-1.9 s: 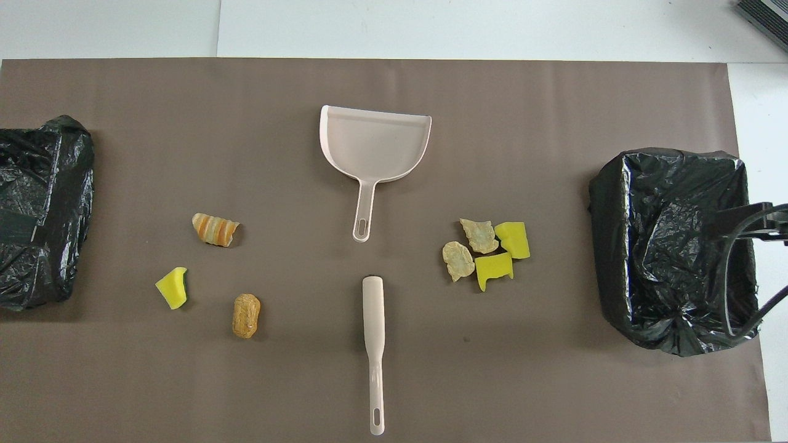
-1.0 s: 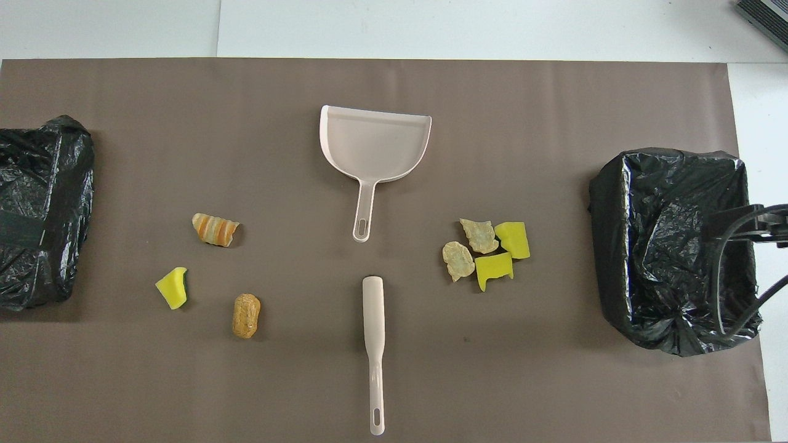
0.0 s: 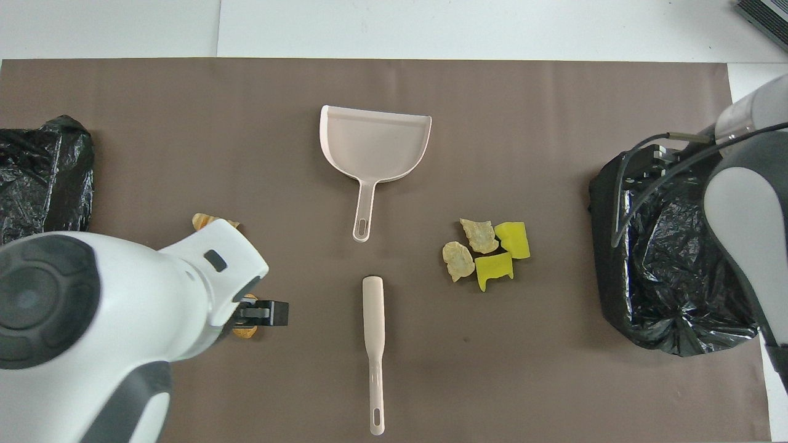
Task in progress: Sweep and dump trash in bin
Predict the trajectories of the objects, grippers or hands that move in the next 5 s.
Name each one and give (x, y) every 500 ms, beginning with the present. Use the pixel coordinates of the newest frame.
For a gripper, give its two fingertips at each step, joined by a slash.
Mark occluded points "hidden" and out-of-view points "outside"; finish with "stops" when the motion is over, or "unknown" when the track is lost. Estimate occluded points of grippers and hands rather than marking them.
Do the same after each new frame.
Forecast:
beige dustpan: (374, 155) (374, 155) (374, 155) (374, 155) (374, 155) (374, 155) (375, 154) (365, 143) (373, 198) (382, 256) (384, 272)
beige hand brush: (374, 352) (374, 352) (374, 352) (374, 352) (374, 352) (359, 355) (280, 354) (158, 310) (139, 285) (156, 253) (174, 286)
orange striped pastry piece: (215, 229) (215, 229) (215, 229) (215, 229) (215, 229) (215, 229) (215, 229) (215, 229) (215, 229) (219, 232) (245, 257)
yellow sponge wedge: hidden (172, 288) (172, 288) (172, 288) (172, 288) (172, 288) (172, 288) (172, 288) (172, 288) (173, 290) (174, 307)
robot's left gripper: (266, 311)/(200, 310) (366, 363)/(310, 360) (394, 382)/(346, 377) (396, 385)/(358, 381) (383, 386)/(370, 385) (352, 408)/(338, 406) (254, 388)/(237, 387) (160, 342)/(145, 346) (137, 317)/(124, 318) (144, 280)/(133, 274) (148, 321)/(141, 312)
robot's right gripper: (691, 195)/(630, 186) (564, 153)/(513, 142) (461, 172)/(413, 162) (399, 201)/(353, 190) (379, 215)/(334, 206) (381, 213)/(343, 206) (370, 210)/(355, 208) (392, 195)/(376, 199) (454, 229)/(445, 243) (460, 266)/(457, 282) (452, 279)/(449, 295)

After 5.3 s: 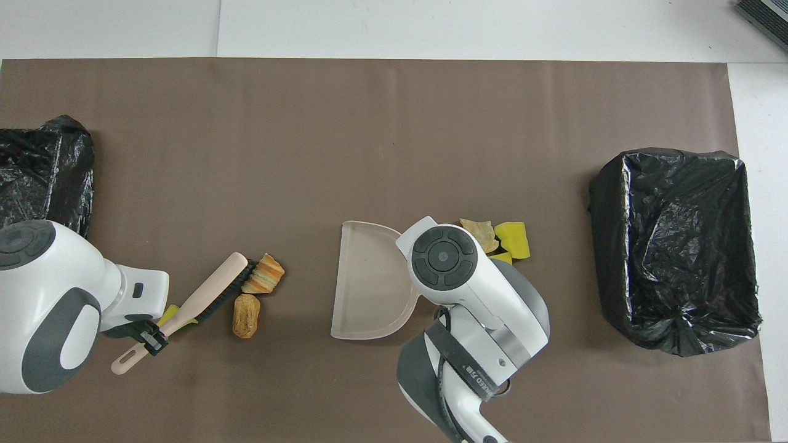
beige hand brush: (186, 309) (163, 330) (138, 353) (155, 372) (235, 335) (311, 311) (340, 323) (295, 365) (314, 352) (335, 336) (323, 306)
orange striped pastry piece: (264, 274) (264, 274) (264, 274) (265, 273) (281, 259) (328, 217) stops
yellow sponge wedge: (175, 319) (175, 320) (175, 321) (186, 316) (251, 281) (324, 239) (367, 249) stops
brown oval nugget: (246, 315) (246, 315) (246, 315) (246, 315) (262, 316) hidden hidden (337, 333) (349, 330) (362, 325) (369, 319)
robot's left gripper: (164, 340)/(155, 331) (154, 369)/(140, 367) (142, 389)/(126, 394) (165, 392)/(151, 399) (253, 361)/(239, 366) (322, 338)/(309, 339) (351, 356)/(337, 356) (309, 394)/(294, 399) (340, 372)/(327, 380) (368, 355)/(355, 361) (310, 318)/(297, 319)

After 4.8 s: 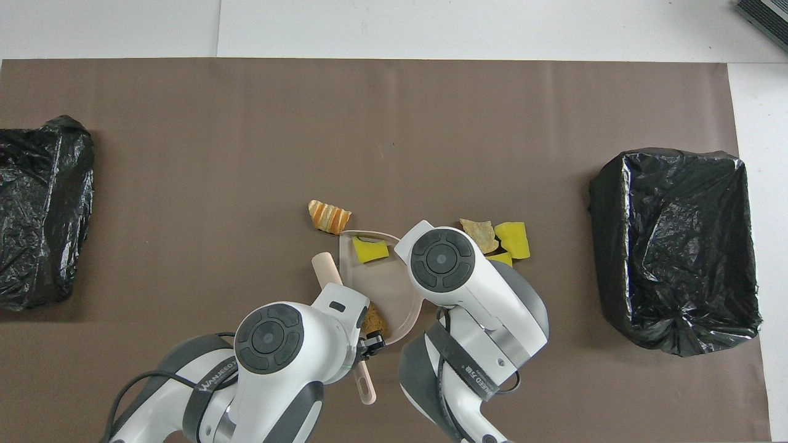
beige dustpan: (388, 289) (388, 289) (393, 279) (393, 279) (393, 279) (393, 279) (392, 277) (409, 258) (484, 209) (554, 188) (729, 211)
beige hand brush: (345, 326) (295, 278) (260, 211) (255, 214) (272, 254) (310, 286) (292, 300) (263, 349) (316, 382) (333, 391) (347, 392)
orange striped pastry piece: (329, 217) (329, 217) (329, 217) (329, 217) (346, 235) (379, 266) (377, 264) (393, 244) (464, 197) (530, 177) (702, 199)
yellow sponge wedge: (369, 250) (370, 250) (390, 235) (390, 235) (393, 239) (403, 256) (403, 254) (425, 236) (504, 191) (571, 171) (741, 186)
brown oval nugget: (369, 320) (369, 318) (367, 302) (367, 302) (367, 302) (367, 304) (367, 302) (383, 283) (454, 239) (521, 221) (700, 246)
robot's left gripper: (342, 340)/(328, 343) (278, 275)/(265, 273) (245, 243)/(234, 236) (230, 239)/(222, 229) (242, 280)/(236, 269) (277, 318)/(270, 306) (249, 345)/(236, 338) (265, 387)/(249, 387) (332, 417)/(318, 419) (357, 425)/(343, 427) (363, 424)/(345, 426)
robot's right gripper: (456, 279)/(456, 295) (457, 280)/(456, 296) (462, 293)/(457, 308) (463, 295)/(457, 310) (463, 295)/(457, 310) (463, 296)/(458, 311) (463, 296)/(458, 311) (470, 280)/(463, 295) (570, 237)/(563, 253) (732, 224)/(727, 241) outside

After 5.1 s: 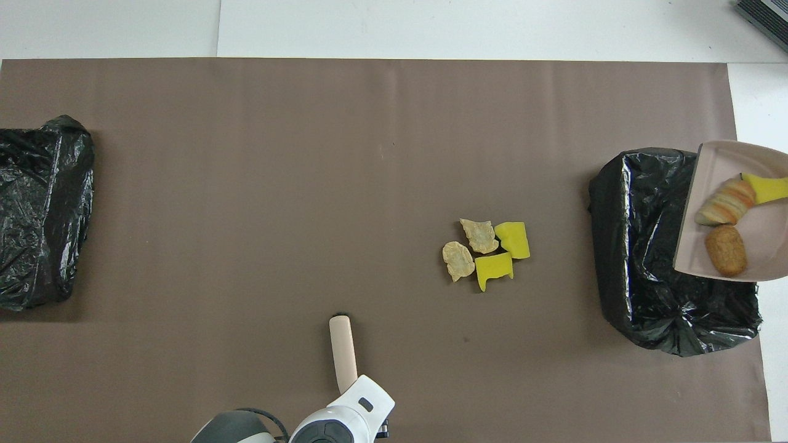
beige dustpan: (755, 215) (779, 247) (784, 255) (782, 252) (785, 243) (751, 209) (624, 158) (506, 134) (414, 152) (353, 175) (345, 184)
orange striped pastry piece: (728, 203) (742, 238) (696, 252) (672, 250) (676, 249) (676, 249) hidden (676, 249) stops
yellow sponge wedge: (766, 188) (773, 218) (728, 218) (687, 218) (687, 217) hidden hidden (687, 217) stops
brown oval nugget: (726, 250) (749, 284) (760, 293) (726, 292) (704, 290) (704, 290) hidden (704, 290) stops
robot's left gripper: (364, 424)/(342, 427) (375, 396)/(325, 399) (323, 323)/(266, 324) (222, 261)/(159, 259) (89, 245)/(16, 238) (70, 236)/outside stops
robot's right gripper: outside outside outside outside outside outside (720, 194)/(708, 213) (555, 207)/(537, 214) (445, 212)/(428, 215) (349, 248)/(333, 248) (350, 249)/(335, 248)

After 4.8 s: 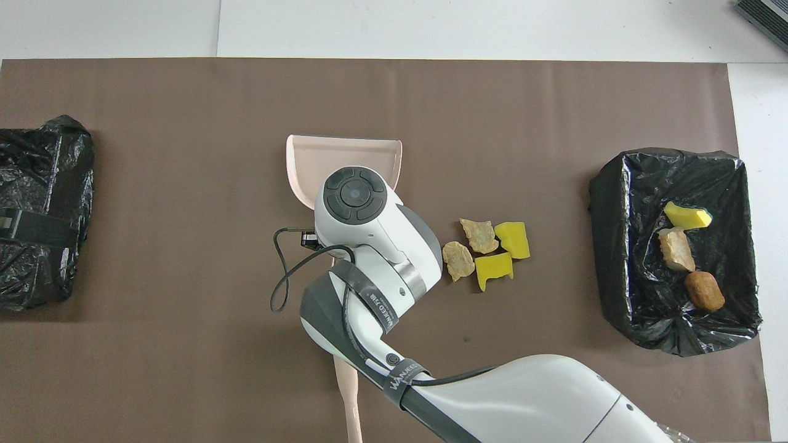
beige hand brush: (348, 393) (348, 393) (348, 393) (348, 393) (348, 393) (348, 393) (348, 393) (358, 392) (373, 390) (481, 338) (543, 274)
robot's left gripper: (68, 237)/outside (68, 237)/outside (66, 238)/outside (73, 237)/outside (132, 208)/(60, 199) (247, 189)/(188, 184) (311, 198)/(259, 195) (353, 219)/(308, 215) (359, 224)/(321, 221) (336, 214)/(320, 212) (294, 228)/(282, 216)
robot's right gripper: (348, 249)/(332, 248) (353, 249)/(335, 249) (377, 247)/(328, 246) (412, 288)/(356, 287) (405, 424)/(349, 430) (389, 439)/outside (367, 437)/outside (362, 437)/(348, 440) outside (500, 389)/(484, 391) (573, 308)/(559, 313)

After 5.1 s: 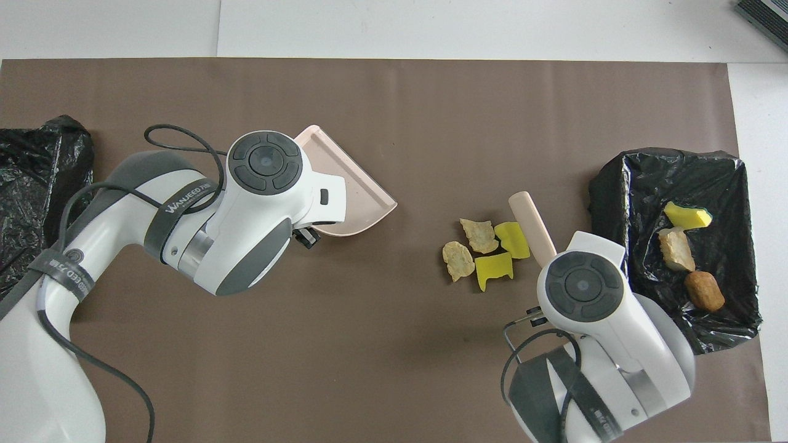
beige dustpan: (330, 190) (341, 215) (365, 252) (367, 260) (366, 261) (361, 257) (357, 253) (340, 246) (316, 253) (179, 302) (136, 326)
beige hand brush: (552, 266) (542, 267) (519, 283) (459, 300) (434, 305) (465, 288) (499, 272) (514, 274) (502, 280) (464, 293) (513, 268)
pale oval food scrap: (458, 260) (455, 260) (446, 261) (404, 273) (385, 281) (375, 284) (369, 283) (349, 275) (327, 280) (201, 322) (161, 347)
pale angular food scrap: (479, 235) (477, 235) (471, 233) (423, 237) (399, 237) (386, 235) (379, 232) (363, 224) (340, 229) (200, 271) (161, 296)
yellow sponge block: (513, 239) (509, 242) (495, 255) (433, 272) (407, 280) (432, 260) (459, 251) (484, 247) (487, 250) (473, 253) (469, 253)
notched yellow sponge piece: (494, 269) (489, 272) (474, 282) (414, 306) (310, 345) (252, 332) (233, 326) hidden hidden (233, 326) (233, 326)
robot's left gripper: (293, 226)/(282, 214) (298, 246)/(292, 231) (322, 275)/(318, 259) (319, 282)/(315, 266) (318, 283)/(313, 268) (313, 279)/(309, 263) (307, 273)/(304, 257) (265, 271)/(261, 255) (150, 320)/(142, 304) (101, 353)/(90, 338) (61, 366)/(55, 349)
robot's right gripper: (578, 302)/(564, 307) (575, 299)/(562, 304) (541, 319)/(527, 322) (482, 339)/(469, 341) (435, 349)/(422, 350) (481, 336)/(467, 339) (536, 312)/(523, 318) (524, 320)/(511, 325) (467, 340)/(455, 342) (453, 356)/(440, 359) (528, 304)/(514, 308)

